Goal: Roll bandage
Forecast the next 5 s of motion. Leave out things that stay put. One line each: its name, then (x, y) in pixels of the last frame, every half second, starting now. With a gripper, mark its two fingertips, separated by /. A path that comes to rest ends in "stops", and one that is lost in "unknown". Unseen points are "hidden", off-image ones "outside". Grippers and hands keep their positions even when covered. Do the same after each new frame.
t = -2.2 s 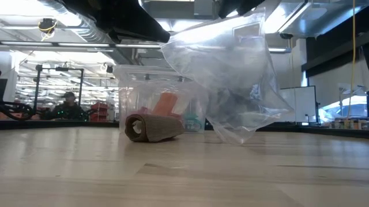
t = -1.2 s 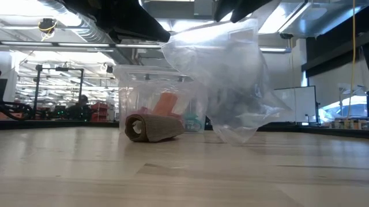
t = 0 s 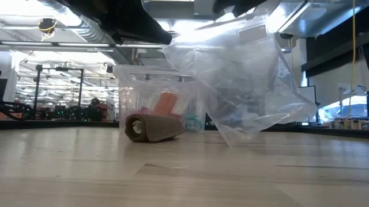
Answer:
clear plastic zip bag: (240, 76) (232, 80) (239, 78) (241, 77) (241, 77) (239, 78) (239, 89) (248, 97) (259, 100) (270, 104) (272, 72)
robot's left gripper: (170, 49)/(170, 49) (169, 48)/(169, 48) (169, 49)/(169, 49) (169, 48)/(169, 48) (169, 49)/(169, 49) (170, 50)/(170, 50) (171, 51)/(171, 51) (182, 80)/(182, 80) (186, 82)/(186, 82) (187, 84)/(189, 82) (176, 48)/(177, 38)
robot's right gripper: (234, 18)/(216, 14) (231, 31)/(215, 26) (230, 32)/(214, 27) (229, 31)/(214, 26) (235, 14)/(220, 11) (257, 27)/(244, 30) (237, 47)/(232, 47) (232, 86)/(230, 83) (232, 119)/(229, 112) (233, 125)/(232, 125) (246, 56)/(246, 56)

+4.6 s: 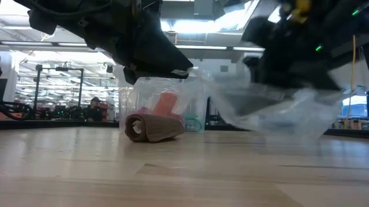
clear plastic zip bag: (272, 105) (272, 64) (271, 23) (242, 19) (195, 38) (190, 50) (213, 57) (227, 66) (209, 81) stops
robot's left gripper: (187, 84)/(190, 80) (170, 40)/(171, 30) (191, 49)/(195, 42) (207, 7)/outside (209, 1)/outside (212, 10)/(214, 6) (213, 21)/(218, 12) (215, 19)/(216, 19) (214, 28)/(214, 28) (211, 26)/(211, 25) (208, 22)/(216, 7)
robot's right gripper: (236, 116)/(235, 115) (248, 43)/(248, 43) outside outside outside outside outside (213, 6)/(212, 8) (231, 37)/(223, 44) (228, 40)/(222, 46) (228, 41)/(222, 45)

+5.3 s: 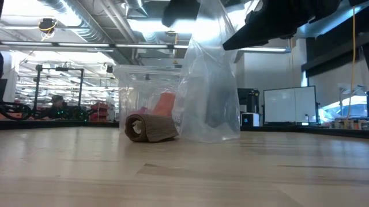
clear plastic zip bag: (207, 82) (205, 82) (203, 82) (203, 81) (203, 80) (203, 80) (199, 82) (200, 81) (202, 81) (202, 82) (203, 85)
robot's left gripper: (214, 27)/(225, 11) (215, 41)/(226, 27) (208, 44)/(217, 32) (208, 33)/(218, 19) (216, 30)/(226, 15) (217, 42)/(228, 29) (212, 48)/(222, 36) (206, 41)/(215, 30) (200, 45)/(209, 35) (200, 54)/(204, 48) (199, 77)/(203, 72)
robot's right gripper: (230, 45)/(224, 48) (230, 44)/(224, 48) (230, 44)/(224, 48) (228, 43)/(223, 46) (225, 41)/(221, 44) (225, 41)/(221, 45) (228, 45)/(223, 48) (224, 36)/(219, 40) (225, 38)/(220, 41) (244, 46)/(239, 49) (239, 64)/(239, 69)

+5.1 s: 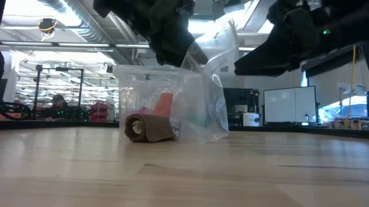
clear plastic zip bag: (204, 86) (198, 86) (197, 72) (196, 58) (196, 53) (201, 56) (213, 62) (229, 68) (233, 70) (233, 70) (231, 72)
robot's left gripper: (200, 77)/(204, 71) (201, 76)/(205, 70) (202, 76)/(206, 69) (186, 43)/(187, 31) (183, 48)/(186, 34) (195, 52)/(199, 43) (183, 38)/(183, 38) (184, 51)/(184, 51) (201, 29)/(203, 23) (214, 54)/(221, 46) (227, 59)/(234, 54)
robot's right gripper: (234, 66)/(235, 73) (201, 85)/(204, 83) (186, 92)/(186, 91) (197, 54)/(197, 54) (197, 40)/(197, 40) (198, 43)/(198, 43) (228, 64)/(228, 64) (238, 76)/(238, 76) stops

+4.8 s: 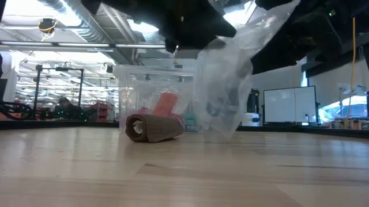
clear plastic zip bag: (232, 70) (227, 75) (220, 81) (213, 82) (210, 81) (209, 84) (210, 85) (209, 85) (209, 85) (205, 86) (194, 86)
robot's left gripper: (223, 56)/(231, 48) (228, 54)/(229, 53) (196, 66)/(196, 66) (199, 67)/(199, 67) (200, 67)/(200, 67) (200, 67)/(200, 67) (200, 67)/(200, 67) (200, 67)/(200, 67) (200, 67)/(200, 67) (199, 66)/(199, 66) (201, 61)/(201, 61)
robot's right gripper: (238, 76)/(238, 76) (241, 80)/(241, 80) (244, 85)/(244, 85) (248, 85)/(244, 84) (232, 22)/(229, 28) (235, 42)/(232, 46) (241, 34)/(236, 41) (234, 36)/(230, 43) (237, 40)/(232, 45) (237, 52)/(231, 54) (229, 52)/(228, 58)

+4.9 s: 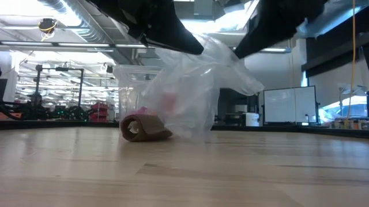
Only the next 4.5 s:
clear plastic zip bag: (195, 86) (193, 85) (193, 85) (205, 89) (206, 89) (206, 90) (208, 92) (207, 93) (209, 91) (212, 90)
rolled brown bandage: (147, 128) (146, 128) (147, 128) (153, 128) stops
robot's left gripper: (200, 62)/(200, 62) (202, 60)/(202, 60) (202, 60)/(202, 60) (212, 43)/(215, 41) (214, 24)/(218, 21) (222, 55)/(227, 52) (222, 60)/(227, 57) (217, 63)/(222, 62) (222, 61)/(223, 61) (232, 40)/(232, 40)
robot's right gripper: (234, 60)/(231, 61) (222, 59)/(224, 63) (226, 66)/(226, 66) (232, 71)/(232, 71) (231, 71)/(231, 71) (228, 69)/(228, 69) (227, 68)/(227, 68) stops

